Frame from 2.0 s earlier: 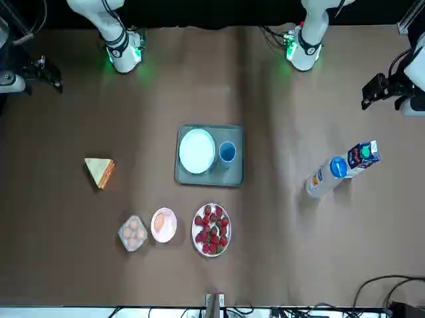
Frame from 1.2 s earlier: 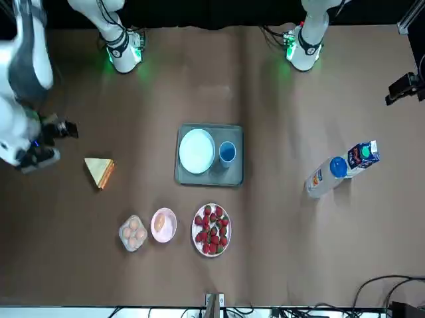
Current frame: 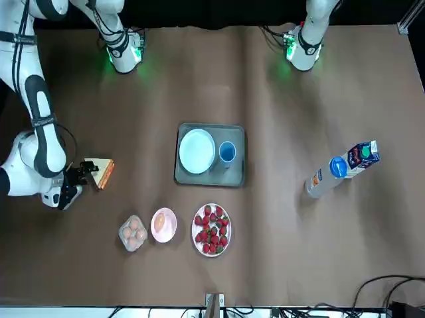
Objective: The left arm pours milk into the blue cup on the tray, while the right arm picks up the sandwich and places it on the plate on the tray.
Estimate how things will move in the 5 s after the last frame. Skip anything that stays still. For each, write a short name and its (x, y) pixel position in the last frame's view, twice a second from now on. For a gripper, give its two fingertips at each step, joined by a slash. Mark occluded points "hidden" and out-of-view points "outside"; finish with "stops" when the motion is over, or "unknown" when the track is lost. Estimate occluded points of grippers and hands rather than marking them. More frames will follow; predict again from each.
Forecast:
triangular sandwich: (100, 172) (100, 171) (100, 165) (140, 158) (177, 151) (192, 148) (195, 155) (198, 158) stops
left gripper: (97, 170)/(94, 166) (103, 172)/(100, 168) (102, 168)/(98, 165) (143, 165)/(140, 160) (181, 161)/(179, 156) (195, 158)/(195, 154) (198, 162)/(198, 158) (197, 163)/(196, 158) (155, 156)/(155, 149) (113, 148)/(113, 139) (86, 135)/(86, 125)
right gripper: outside outside (411, 144)/(424, 171) (393, 149)/(401, 176) (377, 152)/(380, 181) (371, 152)/(373, 179) (365, 154)/(367, 182) (361, 156)/(364, 183) (357, 156)/(360, 181) (354, 155)/(357, 178) (348, 155)/(354, 178)

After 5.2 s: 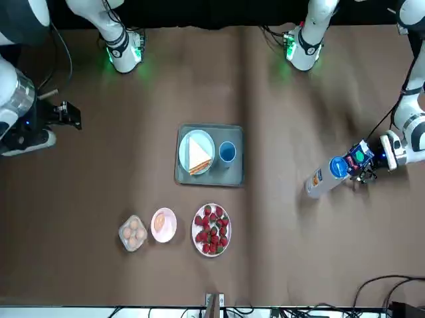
blue and white milk carton: (355, 160) (355, 159) (353, 157) (352, 156) (352, 160) (353, 163) (386, 144) (363, 120) (303, 135) (266, 150) (253, 167)
left gripper: (81, 129)/(80, 117) (78, 120)/(77, 109) (73, 118)/(72, 106) stops
right gripper: (345, 155)/(353, 180) (343, 153)/(351, 178) (341, 151)/(350, 175) (338, 151)/(349, 174) (337, 154)/(348, 177) (342, 161)/(349, 179) (375, 146)/(379, 164) (359, 117)/(363, 140) (303, 127)/(308, 149) (264, 141)/(267, 160) (248, 156)/(248, 174)

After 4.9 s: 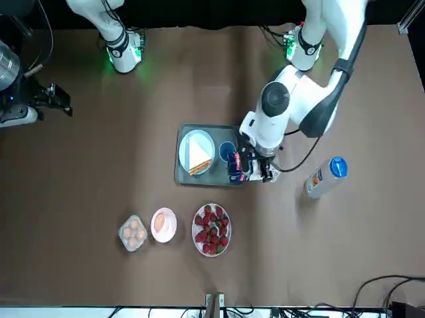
blue and white milk carton: (253, 168) (251, 160) (247, 153) (246, 151) (247, 152) (250, 154) (254, 156) (275, 142) (326, 122) (381, 111) (392, 120)
right gripper: (248, 157)/(248, 176) (243, 149)/(242, 167) (240, 143)/(238, 161) (239, 141)/(236, 158) (240, 142)/(237, 159) (244, 144)/(241, 161) (250, 146)/(247, 164) (273, 132)/(272, 154) (328, 114)/(328, 137) (378, 107)/(375, 131) (386, 117)/(382, 138)

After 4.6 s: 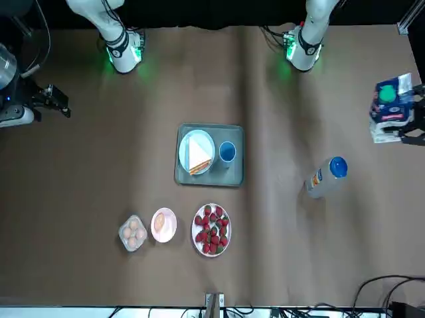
blue and white milk carton: (392, 109) (392, 122) (390, 135) (374, 145) (361, 150) (362, 156) stops
right gripper: (388, 106)/(384, 130) (386, 119)/(381, 140) (382, 132)/(377, 150) (368, 142)/(363, 159) (357, 146)/(353, 163) (357, 153)/(354, 170) (358, 149)/(359, 174) (391, 151)/(397, 178) (386, 166)/(393, 196) (370, 175)/(381, 206) (352, 169)/(363, 188)

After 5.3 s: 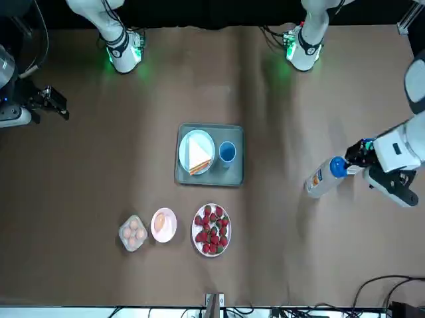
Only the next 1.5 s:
right gripper: (343, 164)/(349, 170) (342, 130)/(344, 140) (353, 110)/(353, 119) (363, 104)/(363, 111)

